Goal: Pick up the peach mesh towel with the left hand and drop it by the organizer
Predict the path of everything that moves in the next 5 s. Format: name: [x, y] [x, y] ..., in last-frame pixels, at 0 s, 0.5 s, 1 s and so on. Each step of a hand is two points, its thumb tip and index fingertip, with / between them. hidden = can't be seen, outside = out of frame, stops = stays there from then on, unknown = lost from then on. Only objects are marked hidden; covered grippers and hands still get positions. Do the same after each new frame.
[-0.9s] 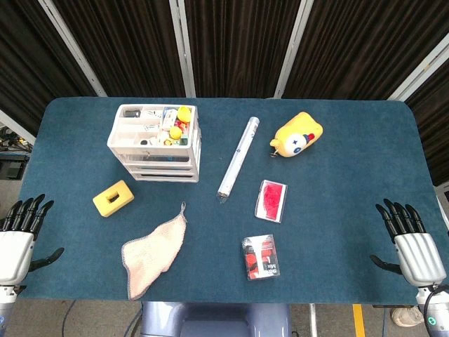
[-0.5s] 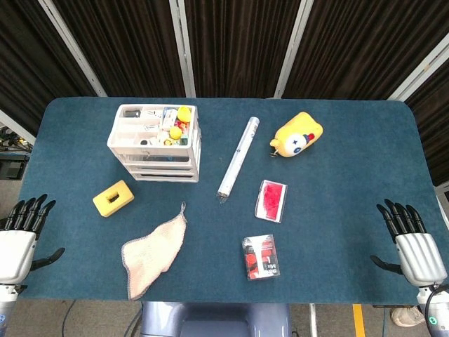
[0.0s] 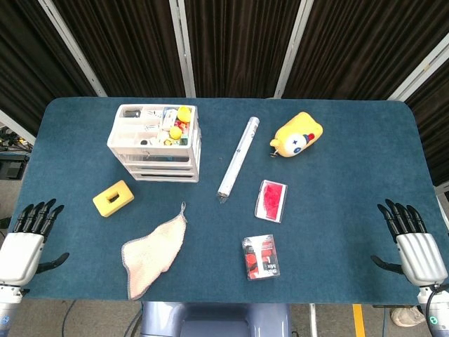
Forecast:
peach mesh towel: [153, 253] [153, 253] [153, 253] [153, 254] [158, 244] [165, 209] [159, 187] [156, 186] [150, 187] [154, 187] [156, 186]
left robot hand: [69, 254]/[63, 206] [106, 265]/[116, 218] [136, 268]/[153, 229] [154, 265]/[169, 236] [161, 251]/[172, 229] [162, 219]/[174, 201] [163, 198]/[174, 185] [161, 197]/[172, 185] [155, 198]/[166, 185] [159, 199]/[170, 186] [161, 197]/[172, 184]

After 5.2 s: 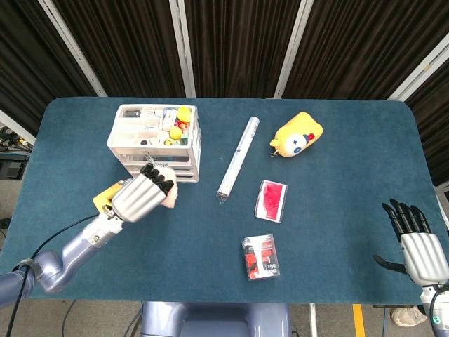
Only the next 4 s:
peach mesh towel: [157, 185] [156, 185] [156, 185] [159, 186] [161, 188] [160, 195] [155, 206] [150, 212] [150, 210]
left robot hand: [162, 196]/[173, 183] [160, 196]/[170, 183] [161, 195]/[171, 183] [165, 197]/[175, 185] [167, 199]/[177, 186] [166, 203]/[185, 183] [156, 219]/[182, 192] [132, 242]/[154, 212] [116, 248]/[138, 211]

